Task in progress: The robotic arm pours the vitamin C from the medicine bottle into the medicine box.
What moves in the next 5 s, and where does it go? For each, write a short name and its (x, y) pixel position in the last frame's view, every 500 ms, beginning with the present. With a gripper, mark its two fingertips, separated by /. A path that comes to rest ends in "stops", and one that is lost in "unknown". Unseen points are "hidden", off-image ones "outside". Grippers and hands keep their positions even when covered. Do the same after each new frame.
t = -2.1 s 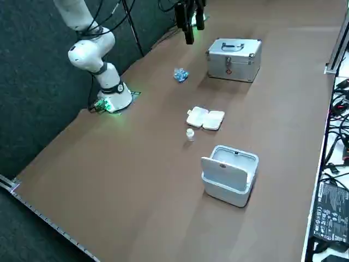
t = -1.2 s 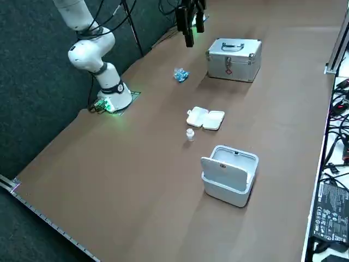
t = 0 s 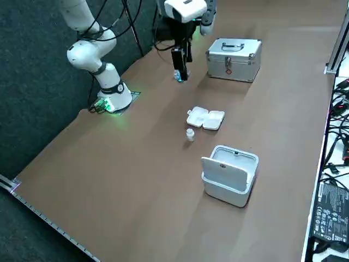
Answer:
black two-finger gripper: (184, 79)/(189, 61) (186, 93)/(185, 75) (187, 106)/(181, 88) (189, 117)/(178, 100) (193, 122)/(180, 108) (195, 127)/(181, 116) (192, 133)/(178, 122) (189, 139)/(175, 128) (193, 140)/(179, 129) (197, 141)/(184, 130) (197, 139)/(185, 130)

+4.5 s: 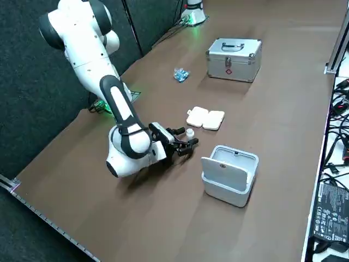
small white medicine bottle: (190, 135) (190, 135) (190, 135) (190, 135) (190, 135) (190, 135) (190, 135) (191, 134) (193, 133) (196, 132) (198, 127)
black two-finger gripper: (197, 141)/(184, 130) (197, 139)/(185, 130) (198, 138)/(186, 129) (198, 137)/(187, 129) (198, 136)/(187, 128) (199, 136)/(188, 128) (199, 136)/(189, 128) (199, 134)/(189, 129) (201, 133)/(191, 128) (204, 132)/(194, 127) (206, 127)/(197, 123)

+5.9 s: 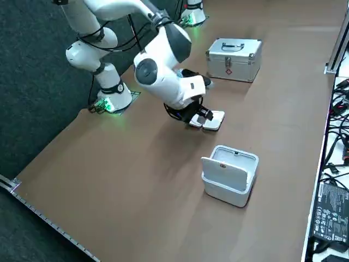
small white medicine bottle: (202, 119) (205, 116) (208, 113) (207, 115) (206, 117) (206, 116) (208, 115) (209, 114) (209, 113) (208, 112) (204, 114)

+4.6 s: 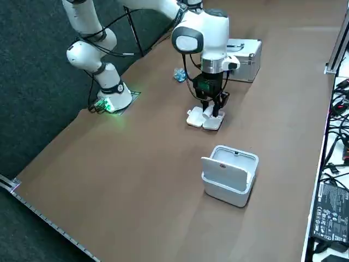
small white medicine bottle: (208, 112) (203, 114) (200, 112) (201, 112) (199, 118) (197, 126) (197, 130) (198, 134) stops
black two-finger gripper: (215, 116)/(205, 111) (211, 117)/(200, 113) (209, 112)/(199, 108) (209, 114)/(199, 109) (207, 120)/(198, 114) (204, 128)/(195, 121) (205, 131)/(195, 124) (205, 135)/(196, 127) (205, 132)/(194, 123) (204, 126)/(192, 115) (203, 120)/(190, 107)

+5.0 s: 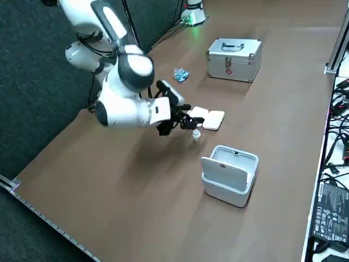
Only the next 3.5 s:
black two-finger gripper: (203, 120)/(190, 107) (203, 109)/(193, 95) (201, 97)/(196, 82) (195, 83)/(197, 68) (190, 68)/(198, 54) (187, 57)/(198, 42) (185, 47)/(196, 32) (182, 38)/(195, 22)

